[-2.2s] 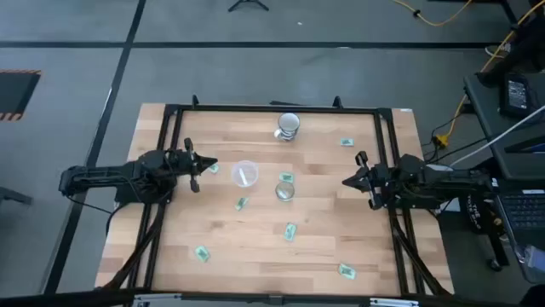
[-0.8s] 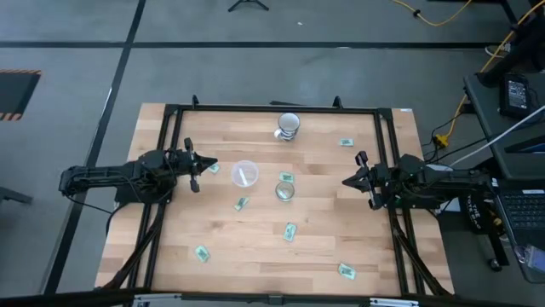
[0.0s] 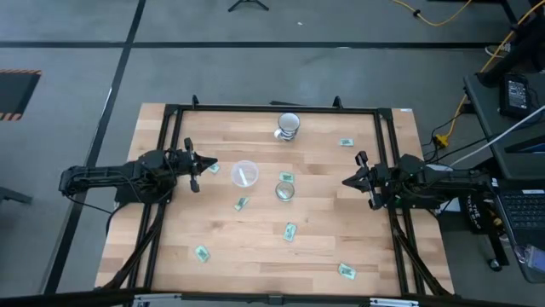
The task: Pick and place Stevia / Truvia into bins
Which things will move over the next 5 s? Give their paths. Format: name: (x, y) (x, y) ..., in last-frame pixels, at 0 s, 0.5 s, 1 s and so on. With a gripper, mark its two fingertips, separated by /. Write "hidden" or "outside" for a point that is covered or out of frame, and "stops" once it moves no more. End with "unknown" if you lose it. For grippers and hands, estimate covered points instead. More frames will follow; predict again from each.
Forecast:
robot's left gripper: (218, 161)/(218, 161) (218, 161)/(218, 161) (218, 161)/(218, 161) (218, 161)/(218, 161) (218, 161)/(218, 161) (218, 161)/(218, 161) (218, 161)/(218, 161) (218, 160)/(218, 161) (219, 159)/(219, 159) (224, 154)/(224, 154) (229, 149)/(229, 149)
robot's right gripper: (344, 183)/(343, 182) (344, 183)/(343, 182) (343, 183)/(343, 182) (343, 183)/(343, 182) (344, 183)/(343, 182) (343, 183)/(343, 182) (343, 183)/(343, 182) (341, 168)/(341, 168) (335, 153)/(335, 153) (334, 144)/(335, 144) (345, 141)/(346, 141)

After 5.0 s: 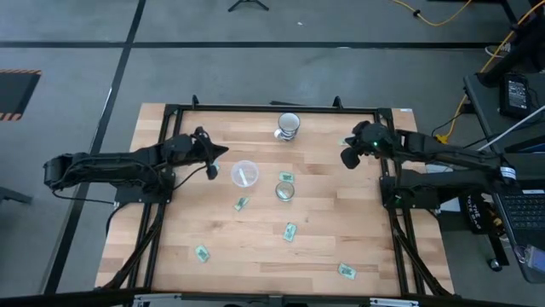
robot's right gripper: (345, 141)/(346, 141) (349, 136)/(350, 136) (343, 140)/(350, 136) (339, 138)/(348, 135) (338, 142)/(347, 138) (338, 142)/(347, 138) (337, 145)/(346, 141) (338, 146)/(345, 142) (341, 144)/(343, 143) (340, 141)/(340, 141) (334, 135)/(334, 134)

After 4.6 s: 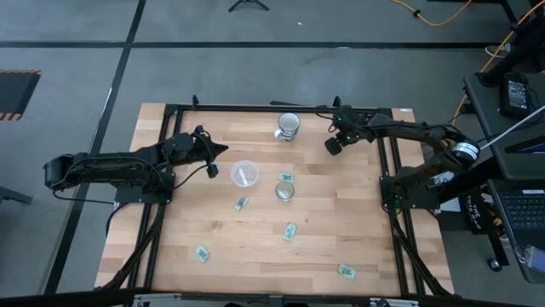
green sweetener packet: hidden hidden (310, 165) (304, 176) (293, 186) hidden hidden hidden hidden hidden hidden
robot's left gripper: (228, 148)/(228, 148) (230, 153)/(230, 153) (235, 160)/(235, 160) (236, 171)/(236, 171) stops
robot's right gripper: (338, 139)/(338, 139) (332, 136)/(332, 136) (313, 157)/(313, 157) (305, 178)/(305, 178) (292, 186)/(292, 186) (284, 194)/(284, 194) (283, 197)/(283, 197) (283, 194)/(283, 194) stops

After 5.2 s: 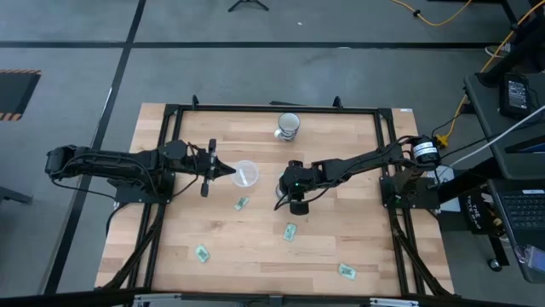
robot's left gripper: (236, 171)/(236, 171) (236, 171)/(236, 171) (236, 171)/(236, 172) (236, 171)/(236, 172) (236, 159)/(237, 164) (234, 151)/(236, 161) (219, 157)/(224, 164) (209, 157)/(215, 163) (209, 160)/(215, 168) stops
robot's right gripper: (284, 194)/(284, 189) (283, 190)/(283, 185) (289, 184)/(289, 183) (288, 185)/(288, 184) (292, 174)/(292, 174) (295, 158)/(295, 158) stops

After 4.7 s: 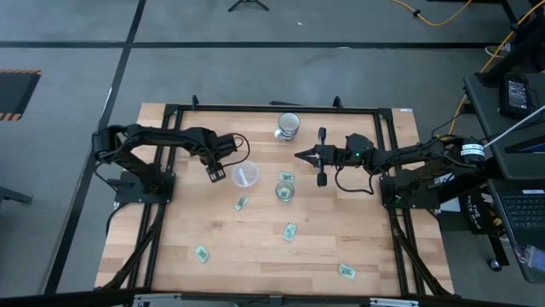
robot's left gripper: (212, 160)/(215, 168) (213, 161)/(215, 170) (213, 165)/(214, 172) (214, 170)/(214, 170) (215, 169)/(215, 169) (223, 168)/(223, 168) (239, 169)/(239, 169) (245, 171)/(245, 171) (249, 178)/(249, 178) stops

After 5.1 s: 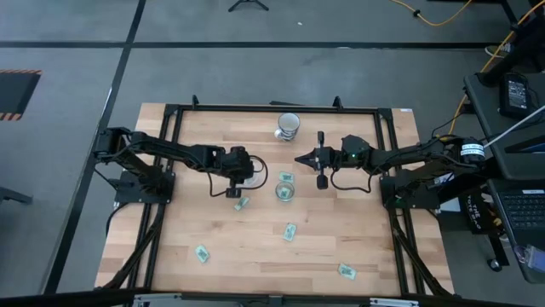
robot's left gripper: (249, 175)/(248, 178) (249, 170)/(248, 174) (248, 170)/(248, 170) (245, 191)/(245, 191) (246, 198)/(246, 198) stops
robot's right gripper: (295, 160)/(295, 160) (295, 160)/(295, 160) (295, 160)/(295, 159) (297, 193)/(297, 193) (312, 220)/(312, 220) (328, 245)/(328, 245) (344, 267)/(344, 267) (341, 269)/(344, 265) (338, 271)/(346, 264) stops

